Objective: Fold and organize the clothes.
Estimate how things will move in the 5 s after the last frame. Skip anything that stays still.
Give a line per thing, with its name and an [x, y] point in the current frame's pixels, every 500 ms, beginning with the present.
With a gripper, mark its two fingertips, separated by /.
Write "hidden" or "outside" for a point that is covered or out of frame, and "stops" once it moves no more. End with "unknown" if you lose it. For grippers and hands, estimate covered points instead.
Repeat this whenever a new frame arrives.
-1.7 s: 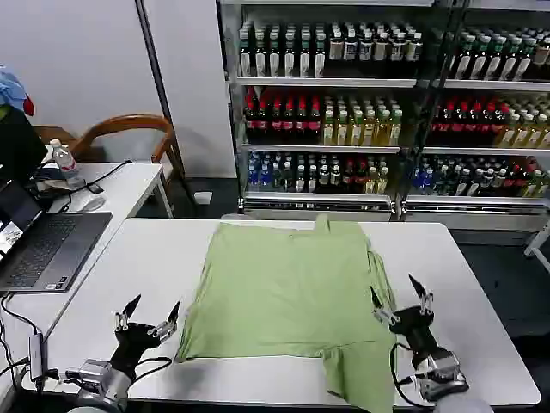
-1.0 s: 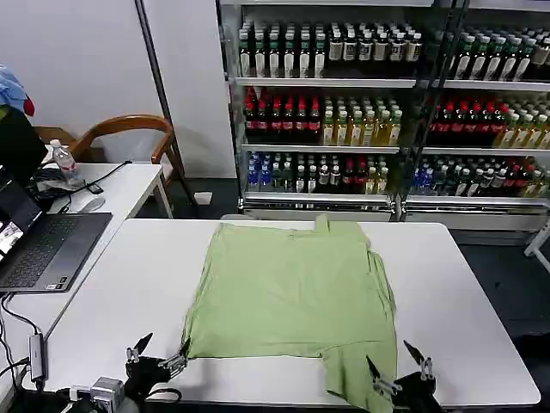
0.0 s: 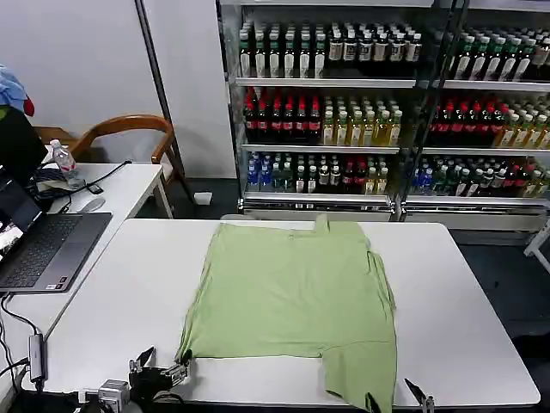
light green shirt: [292, 299] [292, 298] [291, 297] [292, 291] [293, 278] [292, 271] stops
robot's left gripper: [175, 352]/[177, 352] [180, 354]/[182, 355] [183, 338]/[185, 339] [188, 319]/[190, 319] [195, 294]/[197, 294] [198, 280]/[200, 280] [199, 278]/[201, 278] [188, 275]/[213, 276] [174, 270]/[200, 272] [180, 291]/[207, 295] [183, 292]/[210, 295]
robot's right gripper: [381, 389]/[381, 389] [378, 390]/[378, 390] [376, 364]/[376, 364] [373, 318]/[373, 318] [371, 284]/[371, 284] [364, 271]/[364, 271] [363, 265]/[363, 265] [354, 267]/[380, 262] [367, 259]/[394, 256] [371, 283]/[399, 279] [370, 297]/[398, 294]

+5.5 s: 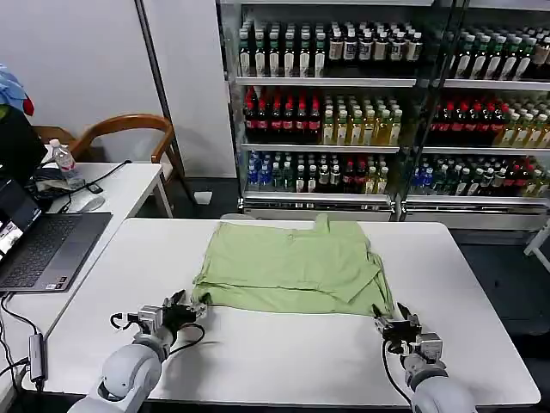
light green shirt: [293, 269] [293, 279] [292, 289] [292, 299] [290, 316] stops
robot's left gripper: [199, 295]/[200, 295] [202, 297]/[203, 298] [198, 310]/[200, 310] [189, 332]/[191, 333] [169, 350]/[200, 358] [158, 335]/[189, 344] [162, 297]/[192, 303] [177, 266]/[204, 271] [190, 257]/[215, 262] [189, 259]/[213, 263] [200, 261]/[202, 262]
robot's right gripper: [383, 304]/[383, 304] [383, 305]/[383, 305] [385, 314]/[385, 314] [387, 340]/[387, 340] [374, 364]/[407, 357] [377, 347]/[411, 339] [366, 295]/[397, 290] [349, 251]/[375, 248] [339, 234]/[363, 233] [333, 236]/[356, 236] [344, 237]/[344, 237]

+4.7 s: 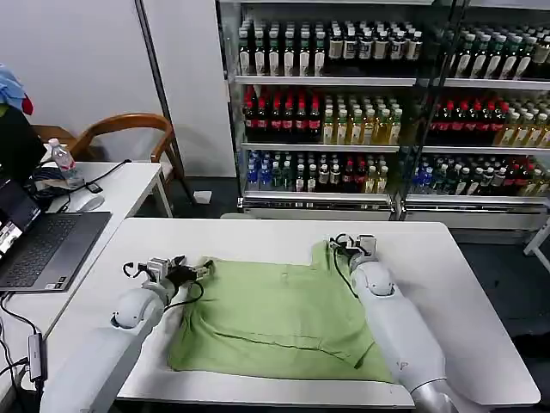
light green shirt: [289, 319] [288, 317] [287, 317] [286, 318] [285, 323] [285, 329] [284, 334] stops
robot's left gripper: [193, 259]/[208, 262] [203, 263]/[205, 263] [208, 262]/[209, 262] [204, 261]/[205, 261] [198, 273]/[199, 273] [191, 281]/[192, 281] [188, 296]/[189, 296] [186, 308]/[187, 308] [168, 309]/[196, 316] [164, 309]/[193, 313] [181, 321]/[184, 321]
robot's right gripper: [343, 236]/[345, 236] [343, 238]/[343, 238] [344, 233]/[344, 233] [351, 237]/[351, 237] [355, 259]/[355, 259] [360, 272]/[360, 272] [361, 293]/[361, 293] [363, 305]/[363, 305] [353, 315]/[384, 309] [368, 313]/[400, 307] [371, 316]/[405, 310]

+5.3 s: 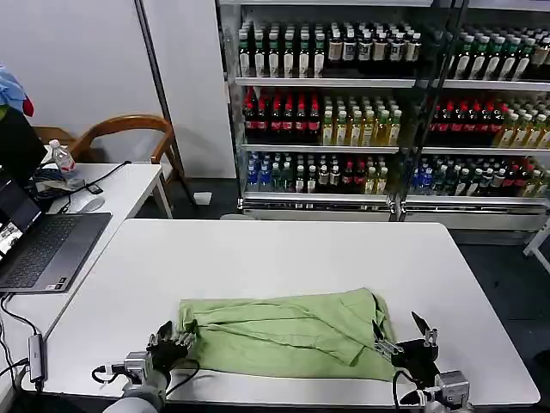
light green shirt: [285, 336] [283, 337] [259, 335] [211, 330] [214, 329] [231, 330] [235, 330] [235, 331] [235, 331] [235, 331] [229, 331]
robot's left gripper: [184, 325]/[186, 325] [191, 329]/[193, 329] [166, 317]/[167, 317] [94, 295]/[95, 295] [166, 295]/[167, 295] [236, 298]/[238, 299] [246, 296]/[276, 302] [249, 278]/[278, 282] [180, 302]/[210, 303] [172, 320]/[202, 320] [199, 329]/[201, 329]
robot's right gripper: [372, 318]/[405, 311] [369, 319]/[402, 311] [367, 316]/[400, 307] [361, 312]/[393, 303] [373, 310]/[406, 301] [388, 310]/[422, 303] [392, 310]/[426, 303] [387, 312]/[421, 304] [379, 302]/[412, 294] stops

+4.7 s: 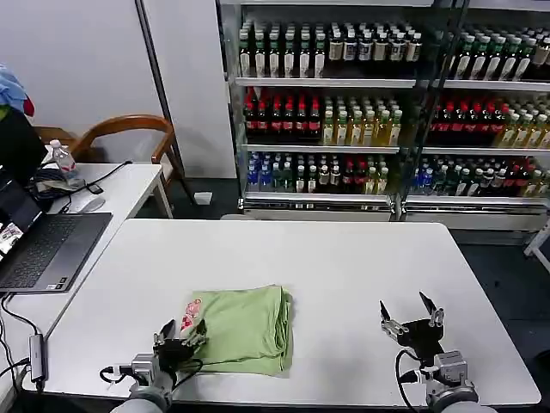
light green shirt: [235, 331] [225, 331] [215, 330] [175, 321] [171, 312] [229, 314] [255, 321] [275, 326] stops
robot's left gripper: [191, 325]/[192, 325] [205, 329]/[206, 329] [199, 316]/[200, 316] [114, 288]/[116, 288] [161, 286]/[162, 286] [270, 292]/[272, 293] [271, 281]/[301, 282] [261, 268]/[291, 268] [191, 259]/[221, 260] [141, 257]/[175, 261] [123, 260]/[159, 265]
robot's right gripper: [380, 298]/[413, 291] [379, 300]/[412, 293] [378, 298]/[411, 291] [372, 292]/[404, 285] [383, 302]/[416, 294] [388, 311]/[421, 303] [392, 300]/[425, 292] [385, 290]/[417, 281] [373, 274]/[405, 266] [372, 259]/[404, 252] [377, 255]/[410, 248]

